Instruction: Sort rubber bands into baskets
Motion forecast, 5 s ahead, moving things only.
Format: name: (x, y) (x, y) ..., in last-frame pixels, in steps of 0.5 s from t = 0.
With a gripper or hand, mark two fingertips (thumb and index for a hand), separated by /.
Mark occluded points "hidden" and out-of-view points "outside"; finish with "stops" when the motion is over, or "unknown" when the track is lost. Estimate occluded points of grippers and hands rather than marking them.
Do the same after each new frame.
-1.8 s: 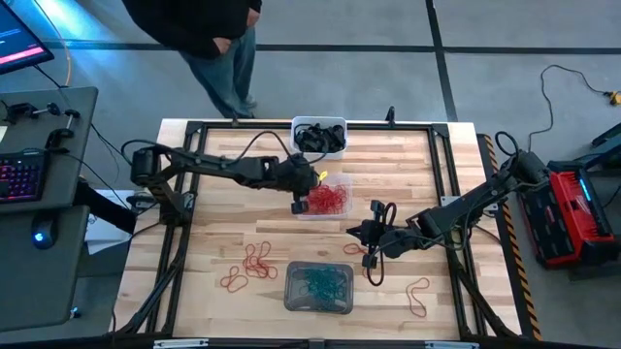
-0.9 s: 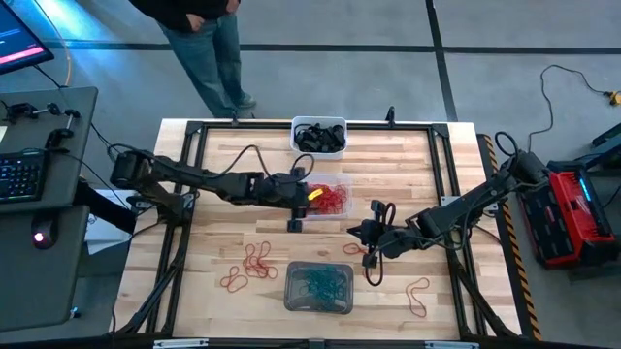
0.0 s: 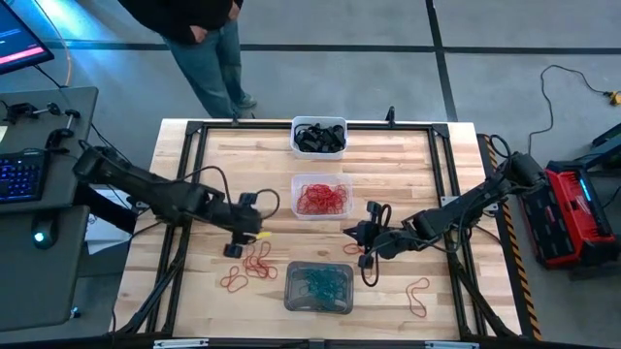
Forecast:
red rubber band: (255, 262) (255, 262) (255, 262) (255, 263) (257, 264) (263, 254) (277, 231) (286, 221) (287, 225) (288, 229) (282, 225)
hand on the left: (206, 31)/(200, 42) (217, 54)/(211, 66) (242, 57)/(235, 68) (267, 60)/(260, 70) (269, 58)/(262, 69) (247, 61)/(239, 72) (212, 66)/(203, 77) (205, 63)/(195, 74) (203, 61)/(194, 73) stops
hand on the right: (231, 9)/(232, 19) (244, 29)/(243, 39) (269, 32)/(269, 42) (294, 34)/(295, 45) (297, 35)/(298, 46) (276, 41)/(278, 50) (241, 43)/(244, 52) (230, 37)/(233, 46) (228, 36)/(230, 45) stops
robot's left gripper: (264, 227)/(261, 237) (252, 236)/(249, 245) (249, 236)/(248, 245) (251, 239)/(249, 248) (251, 243)/(251, 243) (266, 219)/(266, 219) (294, 192)/(294, 192) (296, 191)/(296, 191) (289, 198)/(289, 198) (272, 225)/(272, 225) (264, 208)/(264, 208)

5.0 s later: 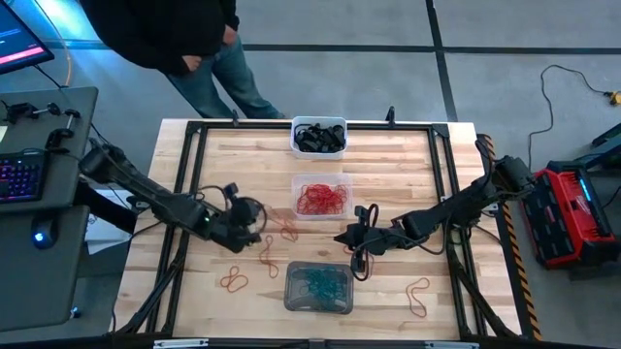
red rubber band: (282, 225) (259, 201) (268, 210) (276, 214) (276, 210) (276, 207) (276, 204) (279, 198) stops
robot's left gripper: (264, 208)/(264, 208) (254, 182)/(254, 182) (267, 205)/(267, 205) (270, 201)/(270, 201) (275, 175)/(275, 175) (271, 176)/(271, 176) (273, 179)/(275, 183) (274, 209)/(274, 218) (275, 214)/(275, 224) (277, 217)/(278, 220) (271, 211)/(271, 211)

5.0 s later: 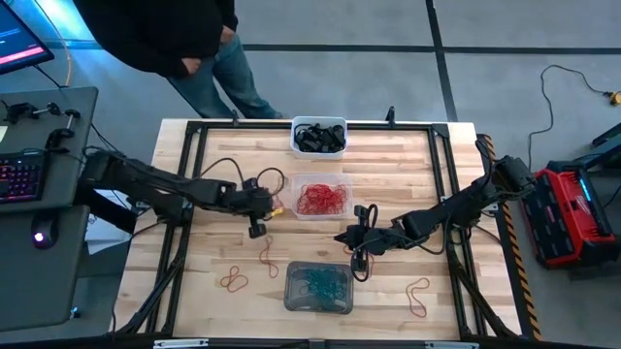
hand on the left: (199, 62)/(191, 74) (205, 54)/(198, 66) (206, 41)/(199, 52) (186, 15)/(180, 24) (174, 0)/(169, 7) outside outside outside outside outside (227, 54)/(218, 67)
hand on the right: (221, 34)/(223, 43) (222, 22)/(224, 31) (225, 15)/(226, 23) (218, 5)/(220, 13) (213, 4)/(216, 12) (211, 15)/(214, 24) (209, 26)/(212, 36) (211, 33)/(214, 43) (232, 40)/(237, 49) (250, 44)/(255, 52) (258, 43)/(263, 51)
robot's left gripper: (271, 211)/(271, 211) (279, 203)/(279, 203) (302, 198)/(302, 198) (319, 197)/(319, 197) (317, 198)/(317, 205) (304, 201)/(304, 207) (282, 205)/(283, 211) (272, 208)/(273, 214) (274, 206)/(276, 211) (279, 205)/(281, 213) (283, 203)/(285, 211)

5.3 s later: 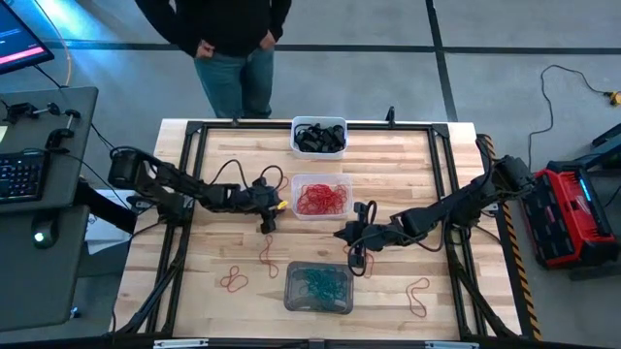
hand on the left: (213, 47)/(209, 56) (224, 47)/(216, 56) (233, 48)/(224, 56) (242, 51)/(233, 59) (251, 53)/(243, 61) (244, 51)/(237, 60) (228, 63)/(219, 71) (199, 74)/(189, 80) (147, 16)/(133, 18) (203, 79)/(194, 87) (228, 54)/(220, 65)
hand on the right: (261, 41)/(265, 49) (266, 37)/(269, 46) (270, 34)/(272, 43) (272, 33)/(274, 42) (274, 32)/(275, 40) (267, 32)/(268, 41) (254, 42)/(257, 50) (225, 51)/(229, 59) (213, 50)/(217, 59) (231, 41)/(234, 50) (255, 29)/(259, 37)
robot's left gripper: (282, 202)/(284, 210) (282, 203)/(284, 211) (282, 207)/(283, 215) (281, 210)/(281, 219) (280, 214)/(280, 222) (284, 218)/(283, 222) (282, 222)/(282, 222) (277, 206)/(277, 206) (278, 213)/(278, 217) (283, 216)/(282, 224) (282, 218)/(281, 225)

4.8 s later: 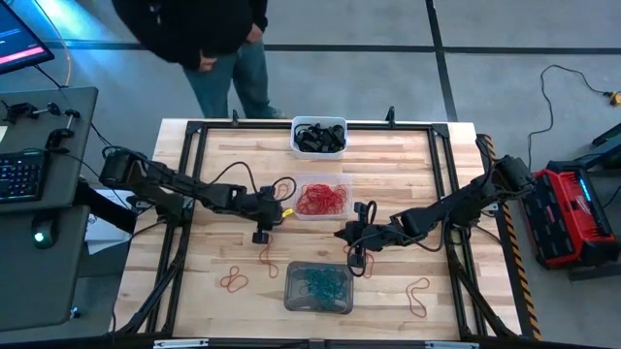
red rubber band: (280, 204) (280, 204) (280, 205) (282, 204) (298, 199) (313, 197) (318, 196) stops
hand on the left: (215, 60)/(208, 71) (247, 45)/(239, 56) (275, 39)/(268, 51) (294, 39)/(289, 52) (297, 35)/(292, 49) (293, 30)/(289, 43) (279, 31)/(275, 45) (250, 47)/(244, 60) (219, 63)/(212, 76) (203, 69)/(196, 83) (201, 68)/(194, 82)
hand on the right: (247, 34)/(251, 42) (267, 22)/(269, 31) outside outside outside outside outside outside (235, 29)/(238, 40) (215, 27)/(218, 37) (209, 19)/(214, 29)
robot's left gripper: (282, 217)/(281, 224) (282, 220)/(281, 226) (277, 225)/(277, 225) (283, 208)/(283, 209) (304, 187)/(304, 187) (319, 185)/(319, 185) (322, 181)/(322, 181) (325, 193)/(325, 193) (322, 202)/(322, 204) (324, 209)/(322, 219) (321, 218)/(318, 229)

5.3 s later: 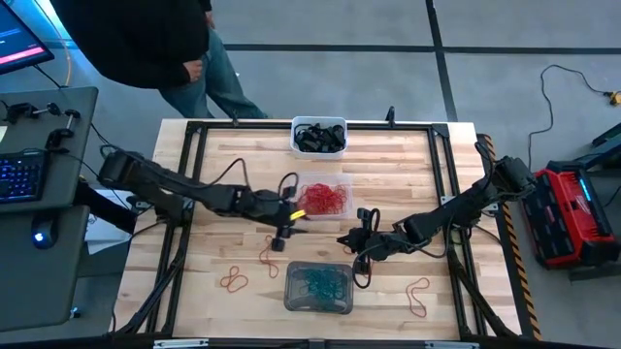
red rubber band: (234, 280) (234, 280) (234, 280) (234, 280) (234, 280) (237, 276) (260, 245) (293, 209) (312, 196) (319, 198) (319, 199)
robot's left gripper: (313, 220)/(311, 231) (265, 250)/(261, 260) (236, 273)/(235, 283) (234, 275)/(235, 284) (233, 271)/(234, 274) (233, 261)/(233, 261) (258, 222)/(258, 222) (295, 191)/(295, 191) (315, 186)/(315, 186) (318, 195)/(318, 195) (328, 201)/(328, 208)

